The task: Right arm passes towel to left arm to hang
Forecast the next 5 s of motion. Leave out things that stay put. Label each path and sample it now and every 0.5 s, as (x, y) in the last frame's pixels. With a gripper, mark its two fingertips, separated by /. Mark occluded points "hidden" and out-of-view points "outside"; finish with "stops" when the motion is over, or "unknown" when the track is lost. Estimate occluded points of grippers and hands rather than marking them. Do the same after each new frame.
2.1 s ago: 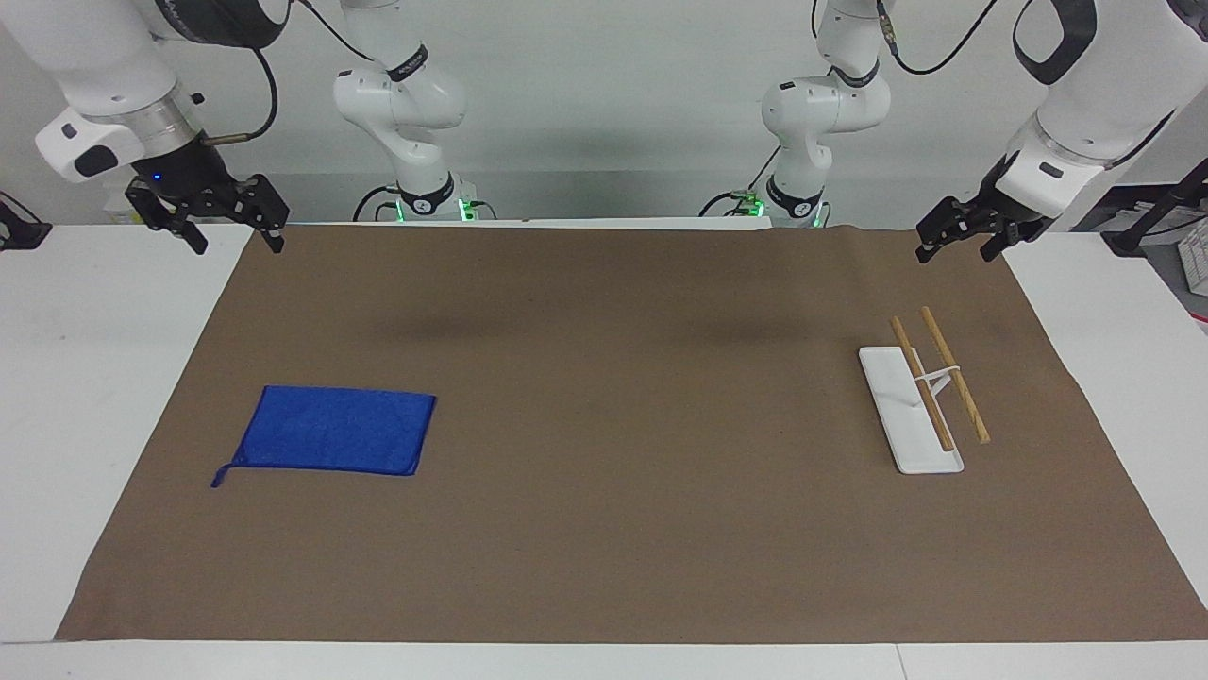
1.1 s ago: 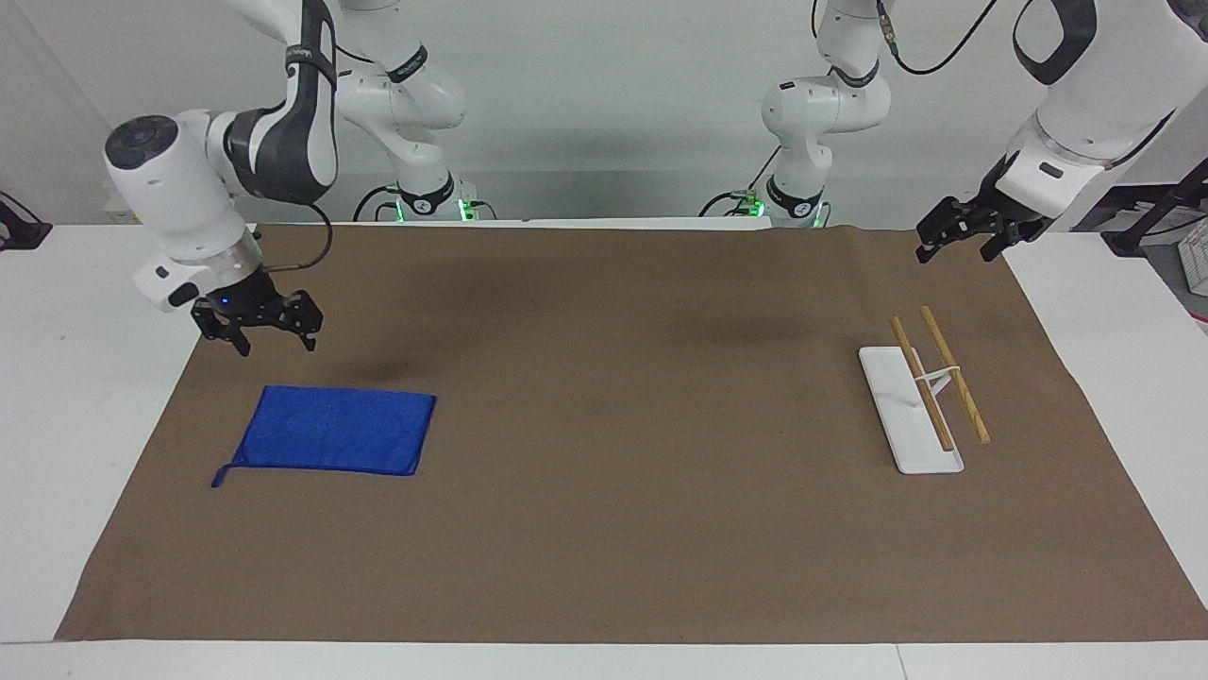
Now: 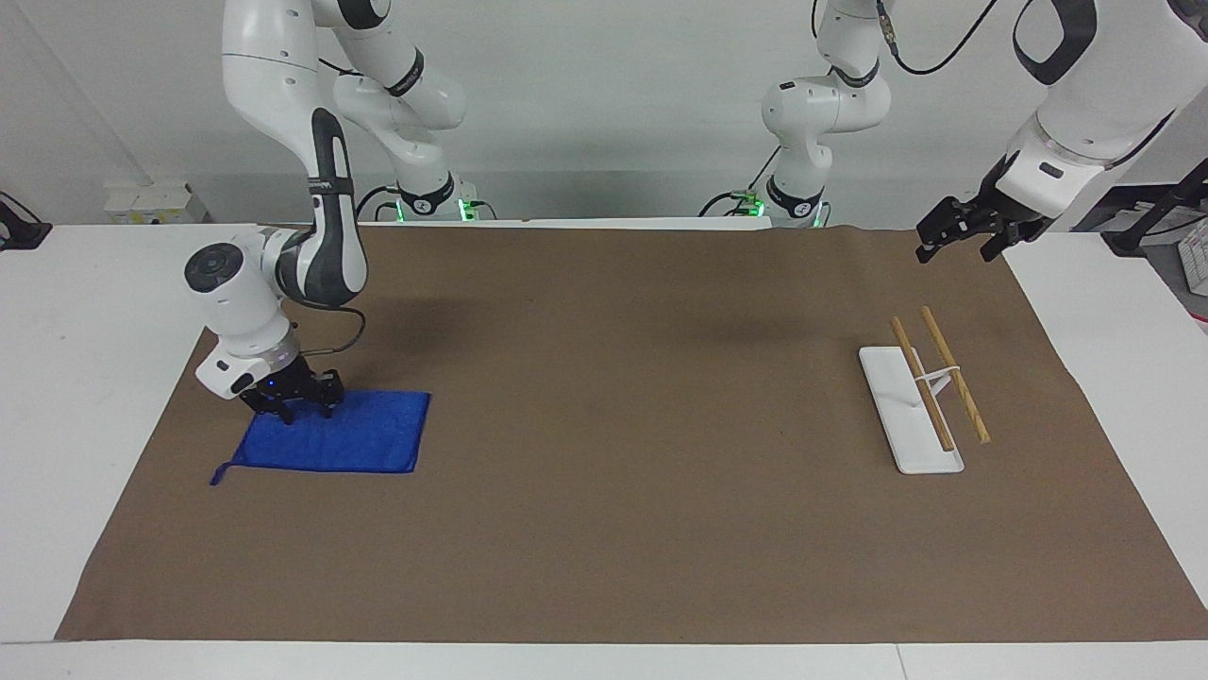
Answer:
blue towel: (330, 431) (341, 430) (405, 405) (545, 359) (666, 322) (723, 303) (718, 302) (718, 302) (717, 302) (718, 303) (732, 315)
robot's left gripper: (925, 258)/(985, 255) (925, 258)/(985, 255) (925, 258)/(985, 255) (925, 258)/(985, 255) (925, 257)/(985, 255) (890, 285)/(922, 256) (837, 300)/(831, 254) (795, 305)/(773, 262) (763, 312)/(743, 273) (752, 310)/(745, 298) (749, 305)/(749, 304)
robot's right gripper: (289, 424)/(328, 418) (314, 421)/(318, 420) (372, 379)/(375, 379) (546, 323)/(549, 324) (664, 290)/(666, 291) (706, 273)/(707, 274) stops

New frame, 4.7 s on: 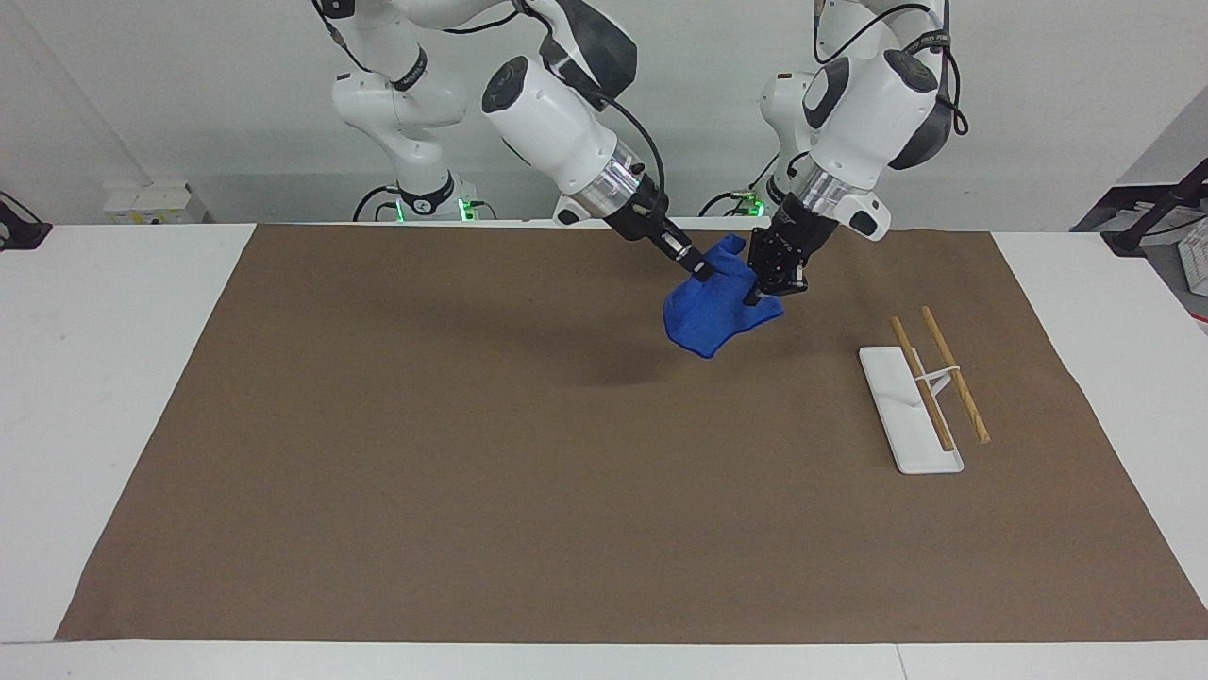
blue towel: (719, 304) (743, 323) (791, 345) (849, 362) (898, 373) (949, 385) (974, 385) (976, 387) (964, 387) (951, 391) (937, 396)
robot's left gripper: (749, 305)/(748, 304) (751, 307)/(750, 306) (799, 331)/(798, 330) (868, 345)/(867, 344) (917, 350)/(916, 349) (988, 368)/(988, 367) (1020, 367)/(1019, 366) (1042, 365)/(1041, 364) (1016, 367)/(1015, 365) (1025, 360)/(1023, 358) (1052, 360)/(1036, 338)
robot's right gripper: (705, 275)/(707, 276) (695, 267)/(714, 282) (586, 331)/(632, 328) (390, 366)/(449, 358) (242, 319)/(308, 318) (235, 292)/(299, 294) (249, 279)/(311, 280) stops

